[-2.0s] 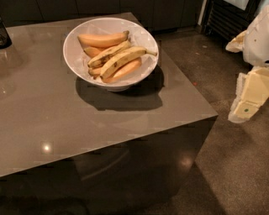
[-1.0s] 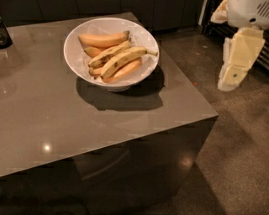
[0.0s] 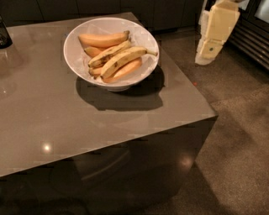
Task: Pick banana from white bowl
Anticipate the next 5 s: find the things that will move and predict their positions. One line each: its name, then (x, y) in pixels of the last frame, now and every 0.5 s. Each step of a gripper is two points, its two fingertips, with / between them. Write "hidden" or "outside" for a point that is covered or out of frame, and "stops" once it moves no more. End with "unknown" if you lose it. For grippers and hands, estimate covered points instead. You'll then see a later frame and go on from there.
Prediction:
robot gripper: (203, 63)/(193, 0) (187, 56)/(181, 0) (172, 50)/(170, 0) (161, 45)/(160, 2) (151, 42)/(150, 7) (145, 42)/(143, 13) (144, 46)/(142, 20) (142, 48)/(141, 24) (140, 51)/(138, 28) (138, 56)/(137, 32) (138, 58)/(137, 35)

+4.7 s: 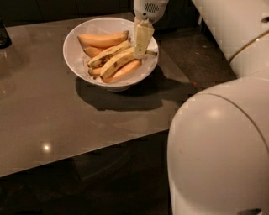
spotted yellow banana: (124, 60) (124, 60) (124, 60) (124, 60) (124, 59) (124, 59) (123, 57) (123, 54) (124, 53) (126, 49) (129, 48)
robot gripper: (138, 57)/(137, 34) (138, 59)/(138, 36) (139, 61)/(138, 38) (139, 60)/(138, 41) (139, 58)/(138, 45) (139, 57)/(139, 47) (138, 53)/(137, 43) (138, 49)/(136, 40) (139, 47)/(137, 37) (140, 43)/(137, 32) (144, 43)/(141, 31)

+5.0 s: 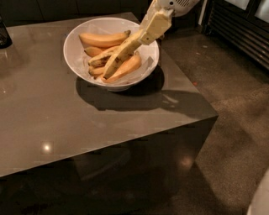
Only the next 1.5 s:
spotted yellow banana: (129, 48) (131, 50) (135, 52) (127, 64)
robot gripper: (144, 43)/(141, 31) (146, 45)/(143, 32) (151, 47)/(148, 33) (144, 58)/(141, 43)

